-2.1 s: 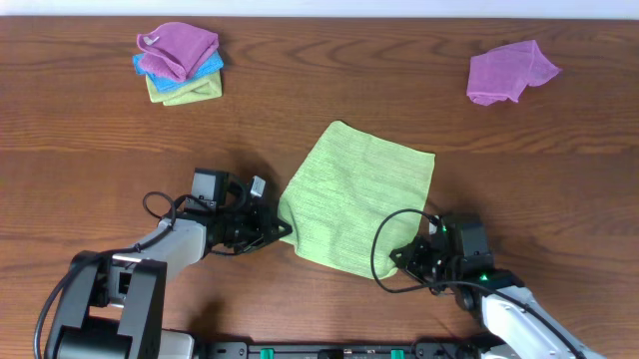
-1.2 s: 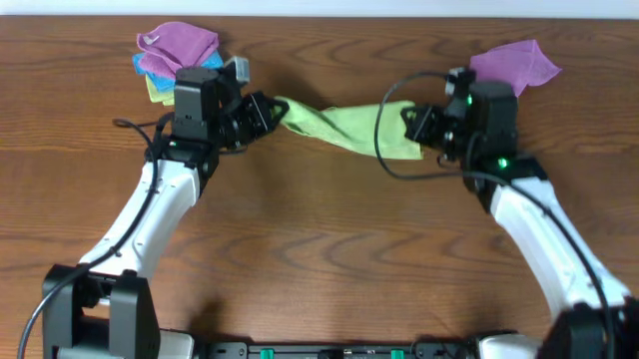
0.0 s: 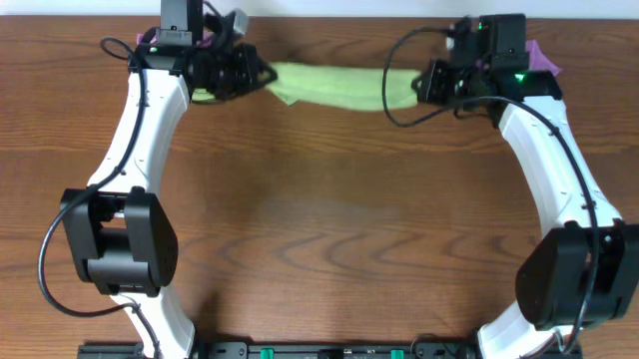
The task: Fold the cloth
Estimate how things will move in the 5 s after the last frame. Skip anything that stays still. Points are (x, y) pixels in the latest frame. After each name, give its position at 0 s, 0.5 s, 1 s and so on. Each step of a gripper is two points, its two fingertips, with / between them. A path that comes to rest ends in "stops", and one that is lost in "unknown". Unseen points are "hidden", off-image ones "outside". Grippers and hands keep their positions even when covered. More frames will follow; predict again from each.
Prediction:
green cloth: (342, 86) (341, 118) (346, 160) (343, 197) (348, 177) (346, 168) (346, 164) stops
robot's left gripper: (274, 80)/(275, 80) (269, 125)/(270, 125) (273, 197)/(274, 197) (273, 238)/(273, 238) (281, 180)/(281, 180) (285, 148)/(286, 148) (286, 144)/(286, 144) (284, 142)/(284, 142) (266, 142)/(286, 133) (271, 127)/(275, 126) (288, 156)/(289, 156)
robot's right gripper: (413, 88)/(413, 88) (407, 142)/(407, 142) (408, 207)/(408, 207) (411, 244)/(411, 244) (417, 195)/(417, 195) (413, 168)/(413, 168) (411, 158)/(411, 158) (409, 151)/(409, 151) (404, 151)/(421, 154) (406, 150)/(430, 158) (406, 164)/(430, 178)

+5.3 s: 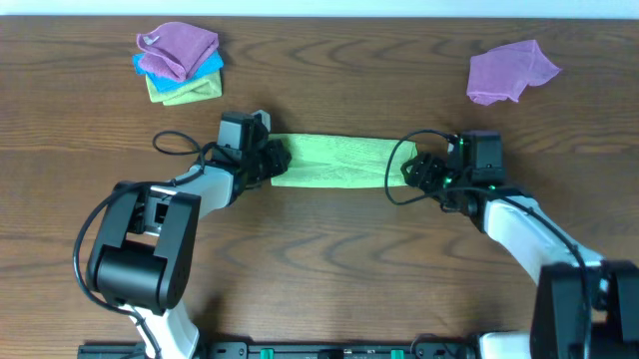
green cloth: (344, 162) (344, 162) (337, 157) (325, 153) (310, 154) (302, 157) stops
robot's left gripper: (291, 157)/(291, 157) (293, 161)/(294, 161) (294, 161)/(295, 161) (295, 155)/(296, 154) (286, 156)/(286, 156) (248, 121)/(248, 121) (234, 119)/(235, 119) (222, 120)/(230, 117) (213, 156)/(246, 137) (236, 184)/(262, 162) (264, 195)/(287, 170)
robot's right gripper: (402, 166)/(425, 181) (380, 156)/(399, 167) (388, 145)/(388, 145) (344, 146)/(344, 146) (312, 142)/(312, 142) (305, 154)/(305, 154) (272, 159)/(283, 156) (261, 164)/(273, 160) (324, 149)/(364, 139) (411, 194)/(454, 183) (417, 214)/(458, 209)

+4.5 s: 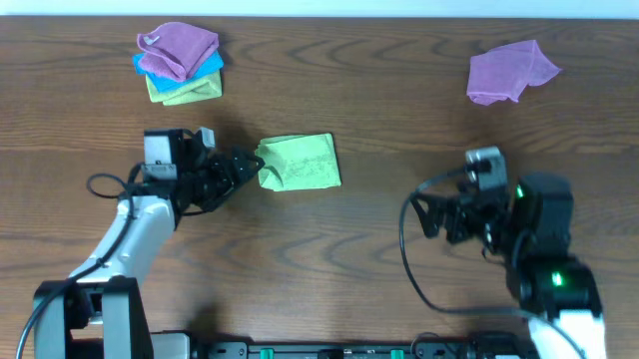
green cloth: (299, 163) (301, 161) (303, 159) (293, 135) (262, 74) (226, 13) (209, 26) (192, 38) (189, 42) (185, 45) (182, 49)
robot's left gripper: (238, 184)/(264, 162) (265, 195)/(288, 170) (285, 182)/(300, 163) (294, 164)/(295, 164) (239, 31)/(239, 30) (206, 7)/(207, 7) (185, 15)/(185, 15) (174, 52)/(175, 52) (163, 68)/(173, 60) (145, 78)/(172, 56) (127, 55)/(146, 39)
robot's right gripper: (413, 198)/(456, 187) (417, 213)/(458, 209) stops

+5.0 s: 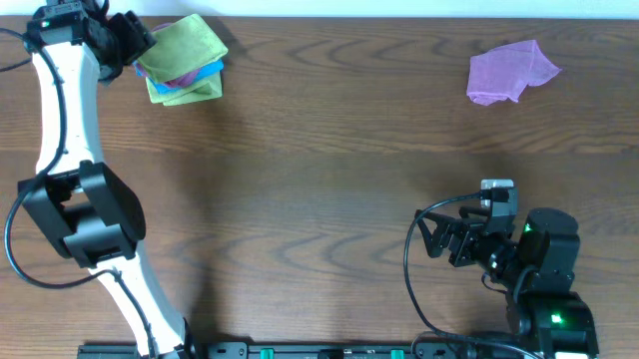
robot's left gripper: (124, 59)/(148, 39) (170, 17)/(170, 17) (184, 56)/(185, 55) (176, 50)/(180, 46) (145, 51)/(183, 29) (149, 95)/(190, 73) (150, 118)/(194, 101) (122, 105)/(174, 93) (138, 178)/(189, 169) (157, 233)/(205, 226) (168, 243)/(214, 238)

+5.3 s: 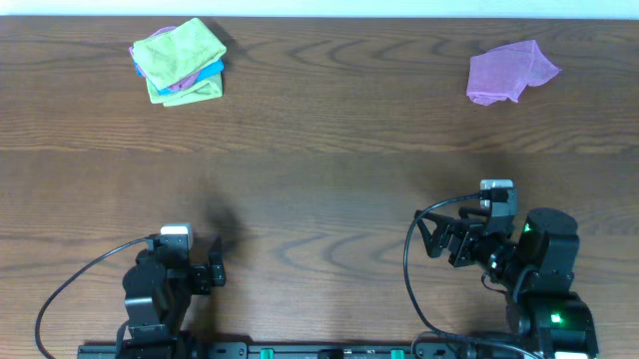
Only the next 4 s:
robot's right gripper: (417, 214)/(457, 211) (417, 214)/(457, 211) (417, 214)/(457, 211) (427, 229)/(472, 228) (431, 247)/(479, 240) (439, 248)/(489, 243) stops

